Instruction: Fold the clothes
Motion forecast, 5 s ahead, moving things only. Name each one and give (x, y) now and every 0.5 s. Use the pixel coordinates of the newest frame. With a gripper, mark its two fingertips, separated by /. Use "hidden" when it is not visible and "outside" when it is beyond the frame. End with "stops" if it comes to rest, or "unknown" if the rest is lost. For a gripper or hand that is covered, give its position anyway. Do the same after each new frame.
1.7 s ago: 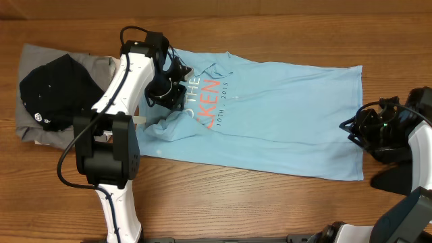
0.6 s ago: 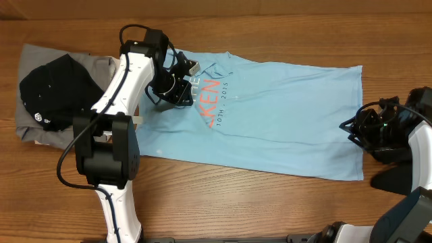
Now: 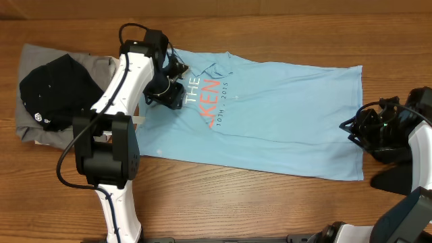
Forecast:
robot's left gripper: (165, 101)/(179, 107) (166, 118)/(166, 118) (164, 133)/(177, 133) (160, 127)/(170, 128) (155, 108)/(170, 110) (162, 113)/(162, 113) (141, 92)/(158, 93) (147, 91)/(161, 92) (165, 90)/(175, 91) (168, 101)/(168, 101) (151, 91)/(154, 91)

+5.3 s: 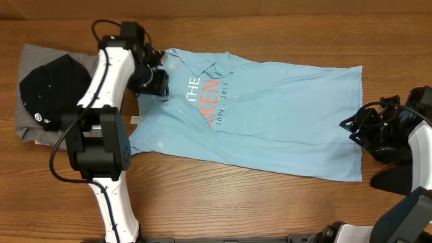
robot's left gripper: (155, 93)/(168, 94) (159, 119)/(159, 119) (150, 94)/(150, 94) (145, 106)/(145, 106) (150, 138)/(156, 138) (162, 104)/(177, 106) (173, 115)/(179, 116) (175, 99)/(175, 99) (164, 95)/(175, 98) (147, 126)/(158, 127) (155, 121)/(155, 121)

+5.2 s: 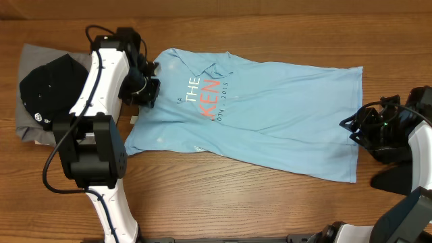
robot's left gripper: (150, 105)/(153, 105) (137, 99)/(156, 100) (160, 112)/(160, 112) (152, 94)/(156, 95) (131, 104)/(149, 105) (145, 126)/(157, 125) (136, 141)/(145, 140) (131, 140)/(131, 140) stops
robot's right gripper: (339, 124)/(349, 135) (339, 125)/(349, 136) (339, 125)/(349, 136) (339, 125)/(349, 136) (339, 126)/(350, 138) (351, 148)/(361, 162) (345, 158)/(356, 173) (344, 157)/(354, 173) (338, 158)/(347, 172) (340, 172)/(340, 172) (340, 165)/(350, 180)

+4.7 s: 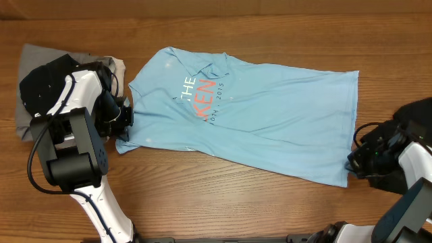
robot's left gripper: (128, 140)/(128, 140) (128, 139)/(128, 139) (128, 139)/(128, 139) (127, 139)/(127, 139) (123, 139)/(131, 137) (143, 87)/(162, 80) (177, 45)/(201, 46) (172, 75)/(189, 64) (184, 74)/(197, 64) (190, 73)/(198, 67) (194, 71)/(198, 67)
robot's right gripper: (347, 167)/(347, 167) (337, 160)/(349, 178) (341, 170)/(341, 170) (351, 167)/(352, 167) (347, 160)/(357, 176) (368, 115)/(378, 132) (366, 98)/(374, 115) (367, 100)/(376, 117) (368, 102)/(378, 119) stops

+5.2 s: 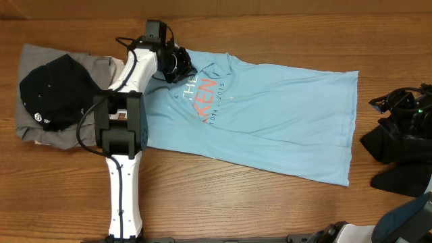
light blue T-shirt: (246, 113) (246, 113) (246, 113) (246, 113) (246, 114) (246, 114) (246, 114) (244, 117) (241, 121) (240, 127) (240, 129)
robot's left gripper: (196, 71)/(196, 70) (186, 71)/(186, 71) (187, 64)/(187, 64) (176, 61)/(176, 61) (174, 69)/(174, 69) (173, 69)/(173, 69) (169, 70)/(169, 70) (158, 72)/(158, 72) (143, 64)/(143, 64) (136, 94)/(136, 94) (131, 96)/(131, 96)
robot's right gripper: (368, 103)/(378, 119) (368, 103)/(378, 119) (365, 82)/(377, 95) (358, 73)/(371, 83) (352, 74)/(363, 83) (349, 80)/(351, 82) (359, 71)/(360, 72) (361, 106)/(362, 106) (354, 115)/(355, 115) (358, 125)/(358, 125) (366, 137)/(367, 138)

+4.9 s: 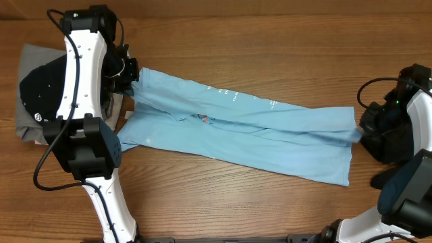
light blue T-shirt: (240, 129) (240, 129) (240, 129) (240, 129) (240, 129) (243, 130) (253, 132) (252, 129) (224, 126) (217, 125) (217, 125)
robot's left gripper: (132, 95)/(132, 95) (125, 96)/(134, 95) (128, 98)/(138, 96) (108, 79)/(130, 75) (109, 78)/(130, 75) (109, 78)/(130, 74) (109, 77)/(130, 75) (98, 78)/(119, 75) (89, 81)/(110, 75) (90, 81)/(112, 75) (89, 81)/(114, 74)
robot's right gripper: (363, 135)/(365, 136) (359, 132)/(376, 142) (352, 117)/(372, 133) (353, 138)/(368, 158) (338, 140)/(351, 156) (336, 148)/(337, 149) (362, 146)/(362, 146) (347, 131)/(347, 131) (278, 122)/(278, 122) (230, 131)/(251, 132) (276, 117)/(291, 124)

